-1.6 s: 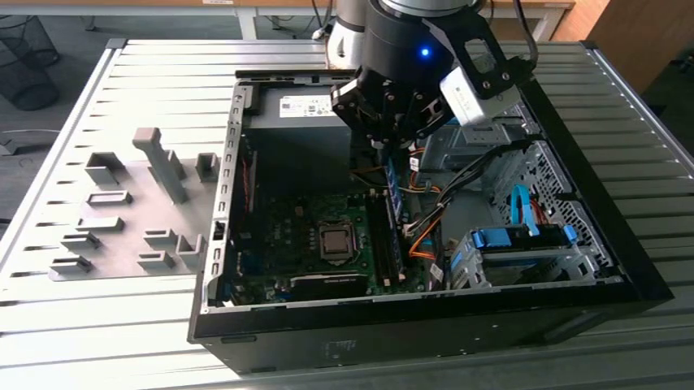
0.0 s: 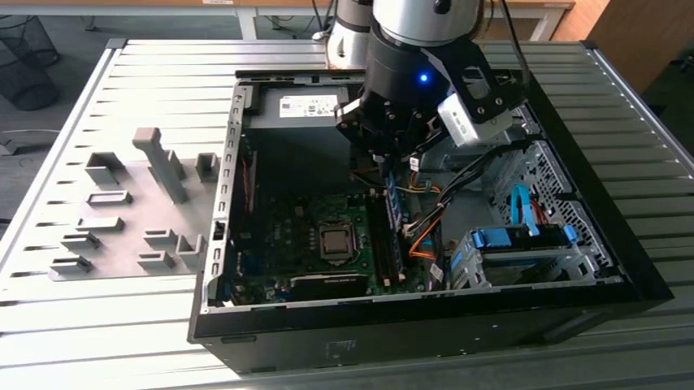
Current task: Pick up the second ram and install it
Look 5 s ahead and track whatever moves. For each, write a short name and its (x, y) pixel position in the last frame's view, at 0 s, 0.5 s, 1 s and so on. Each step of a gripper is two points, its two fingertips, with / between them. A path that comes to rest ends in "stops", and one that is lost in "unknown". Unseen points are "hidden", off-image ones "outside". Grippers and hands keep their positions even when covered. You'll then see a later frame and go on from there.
blue RAM stick: (393, 199) (392, 204) (391, 209) (391, 214) (390, 218) (389, 221) (388, 223) (388, 226) stops
gripper: (388, 178)/(384, 179) (387, 183)/(384, 183) (386, 188)/(383, 188) (386, 193)/(382, 193) (385, 200)/(382, 200) (384, 204)/(381, 204) (383, 208)/(380, 208) (382, 212)/(379, 212) (381, 215)/(378, 215) stops

